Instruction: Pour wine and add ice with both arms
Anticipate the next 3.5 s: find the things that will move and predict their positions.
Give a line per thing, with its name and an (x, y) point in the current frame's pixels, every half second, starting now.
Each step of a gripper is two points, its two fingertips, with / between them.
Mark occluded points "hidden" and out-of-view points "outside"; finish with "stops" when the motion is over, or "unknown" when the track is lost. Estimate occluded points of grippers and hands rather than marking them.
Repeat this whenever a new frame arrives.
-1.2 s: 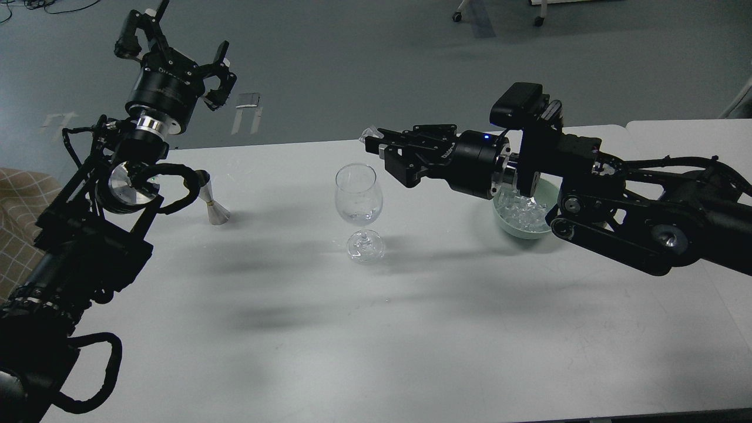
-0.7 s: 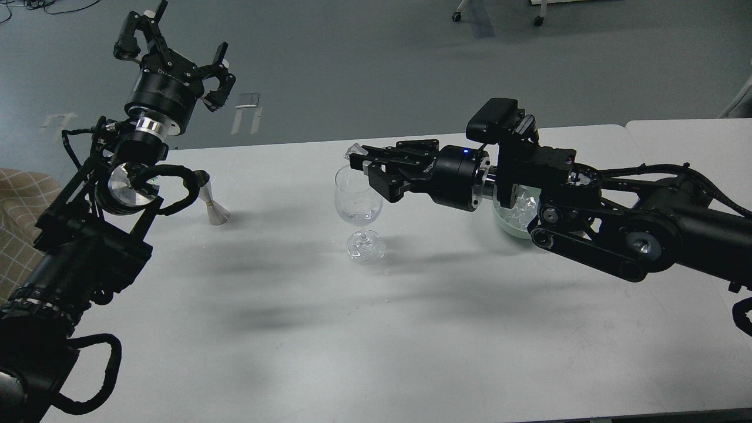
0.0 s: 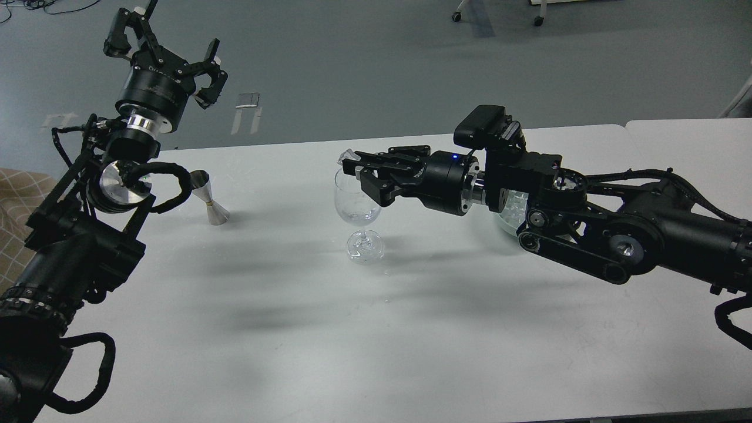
clear ice cube: (348, 159) (346, 163) (344, 164) (352, 190) (360, 215) stops
robot's left gripper: (154, 2)/(212, 39) (152, 1)/(210, 39) (152, 2)/(209, 40) (151, 0)/(209, 39) outside/(200, 33) outside/(199, 35) (147, 1)/(205, 40) (148, 3)/(205, 42)
robot's right gripper: (349, 169)/(352, 166) (343, 174)/(349, 169) (341, 177)/(351, 170) (336, 176)/(358, 160) (327, 57)/(361, 64) outside outside outside/(529, 6)

